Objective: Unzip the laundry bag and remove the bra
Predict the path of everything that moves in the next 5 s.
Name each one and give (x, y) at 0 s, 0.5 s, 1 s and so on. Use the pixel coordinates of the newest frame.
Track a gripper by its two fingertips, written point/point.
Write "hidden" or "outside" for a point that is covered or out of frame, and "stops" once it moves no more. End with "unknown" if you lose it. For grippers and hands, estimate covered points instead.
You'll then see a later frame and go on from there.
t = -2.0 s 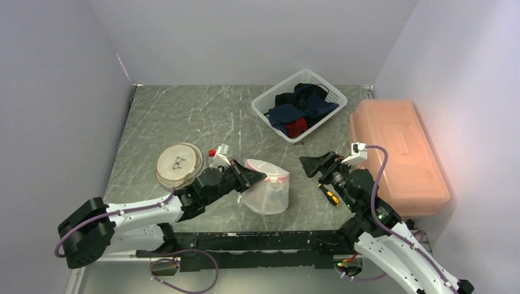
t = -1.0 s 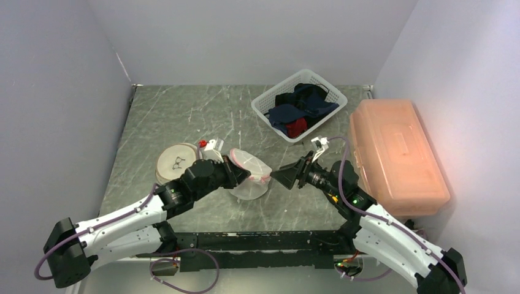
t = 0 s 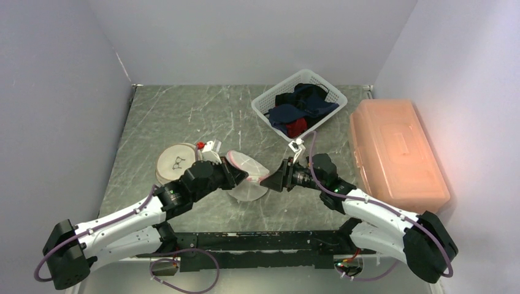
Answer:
robot's left gripper: (247, 173)/(247, 173) (247, 173)/(247, 173) (246, 174)/(246, 174) (246, 175)/(246, 175) (246, 175)/(246, 175) (246, 176)/(246, 176) (247, 174)/(247, 174) (243, 168)/(248, 168) (222, 183)/(238, 176) (249, 193)/(261, 185) (254, 184)/(260, 180)
robot's right gripper: (260, 183)/(265, 180) (259, 183)/(262, 182) (258, 183)/(260, 182) (258, 185)/(259, 184) (259, 186)/(259, 186) (266, 185)/(267, 185) (274, 175)/(275, 175) (272, 179)/(272, 179) (272, 182)/(272, 182) stops

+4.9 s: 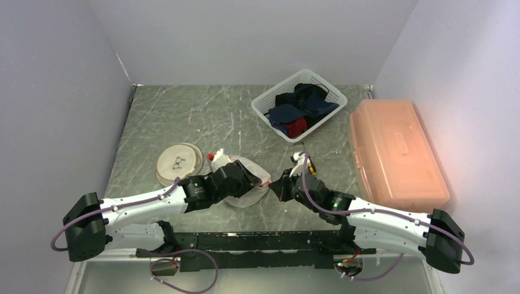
white mesh laundry bag with pink zipper: (245, 182) (245, 175) (253, 175) (261, 175) (265, 175) (262, 176) stops
robot's left gripper: (254, 184)/(260, 180) (256, 174)/(256, 174) (270, 151)/(271, 151) (264, 177)/(264, 177) (253, 184)/(261, 185) (240, 193)/(256, 187) (255, 197)/(266, 190) (262, 189)/(273, 180) (261, 185)/(271, 175) (265, 182)/(267, 180) (267, 174)/(267, 174)
robot's right gripper: (270, 184)/(270, 184) (269, 185)/(269, 185) (283, 161)/(283, 160) (288, 176)/(289, 176) (290, 184)/(291, 184) (285, 184)/(286, 184) (282, 180)/(282, 180) (282, 179)/(282, 179) (280, 184)/(281, 184) (280, 187)/(280, 186) (280, 181)/(280, 181)

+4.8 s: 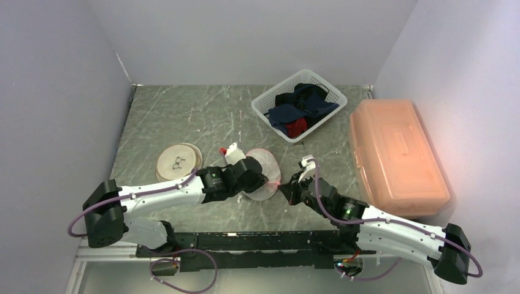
white mesh laundry bag with pink zipper: (260, 175) (262, 171) (262, 171) (265, 171) (268, 172) (271, 173) (271, 172) (271, 173) (271, 173) (270, 173) (267, 174)
robot's left gripper: (266, 178)/(266, 178) (266, 171)/(266, 171) (264, 172)/(264, 172) (273, 165)/(274, 166) (256, 176)/(262, 179) (237, 176)/(253, 175) (258, 200)/(274, 190) (267, 192)/(280, 181) (268, 189)/(275, 183) (268, 184)/(268, 184) (256, 182)/(256, 182)
robot's right gripper: (279, 185)/(280, 185) (282, 177)/(283, 177) (286, 175)/(286, 175) (294, 169)/(295, 169) (291, 183)/(291, 183) (286, 184)/(287, 183) stops

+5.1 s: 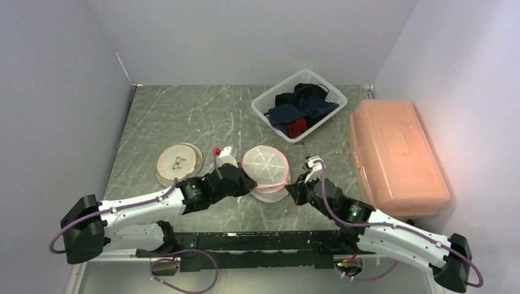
white mesh laundry bag with pink zipper: (266, 174) (268, 173) (275, 157) (283, 165) (282, 164) (282, 165) (277, 166) (267, 166) (265, 165) (264, 164) (260, 165)
robot's left gripper: (255, 183)/(255, 183) (256, 182)/(256, 182) (263, 154)/(264, 154) (235, 162)/(254, 162) (257, 180)/(269, 169) (270, 173)/(278, 164) (272, 166)/(272, 165) (267, 162)/(267, 162) (266, 163)/(266, 163) (267, 154)/(268, 154) (247, 161)/(258, 161)
robot's right gripper: (287, 185)/(287, 185) (291, 180)/(291, 180) (283, 181)/(283, 181) (278, 181)/(279, 180) (278, 181)/(279, 181) (278, 181)/(279, 181) (282, 183)/(282, 183) (281, 183)/(282, 183) (286, 179)/(286, 179) (286, 177)/(286, 177) (272, 187)/(273, 187)

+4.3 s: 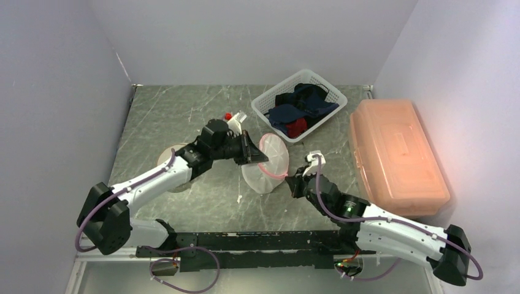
white mesh laundry bag with pink zipper: (266, 164) (262, 165) (258, 166) (254, 166) (255, 167) (256, 170) (256, 170) (257, 170) (254, 173) (251, 176) (248, 176)
robot's left gripper: (267, 159)/(267, 159) (257, 158)/(262, 158) (217, 163)/(234, 155) (235, 194)/(251, 182) (246, 188)/(257, 177) (255, 176)/(255, 176) (255, 169)/(256, 169) (256, 169)/(256, 169) (251, 173)/(254, 172) (232, 178)/(251, 170) (217, 165)/(235, 163)
robot's right gripper: (287, 176)/(288, 176) (275, 186)/(275, 186) (271, 186)/(271, 186) (263, 184)/(263, 184) (260, 186)/(260, 186) (262, 186)/(262, 186) (272, 178)/(273, 178) (278, 179)/(279, 179) (276, 180)/(281, 178) (270, 178)/(288, 173) (265, 175)/(283, 170)

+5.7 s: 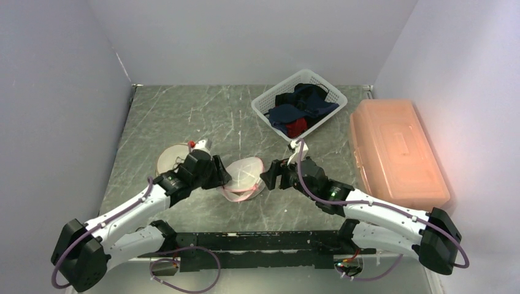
white mesh laundry bag with pink zipper: (244, 179) (245, 179) (246, 179) (246, 177) (248, 175) (248, 172) (252, 170) (256, 167) (257, 168) stops
cream bra with black straps: (243, 184) (243, 184) (243, 184) (242, 183) (242, 182) (243, 180) (246, 176) stops
yellow and black screwdriver: (310, 162) (310, 162) hidden (310, 162) (310, 162) (313, 168) (320, 179) (326, 191) hidden hidden hidden
robot's left gripper: (219, 180)/(230, 177) (226, 178)/(240, 172) (234, 182)/(244, 173) (235, 170)/(243, 164) (243, 161)/(247, 160) (265, 153)/(265, 153) (271, 170)/(271, 170) (274, 173)/(274, 173) (270, 171)/(271, 172) (228, 172)/(246, 178) (217, 186)/(233, 184)
robot's right gripper: (261, 174)/(278, 169) (260, 176)/(276, 170) (264, 172)/(280, 166) (268, 173)/(285, 168) (276, 169)/(293, 164) (286, 164)/(304, 164) (292, 152)/(309, 158) (278, 150)/(293, 156) (278, 155)/(280, 156) (287, 164)/(287, 165) (295, 165)/(295, 165)

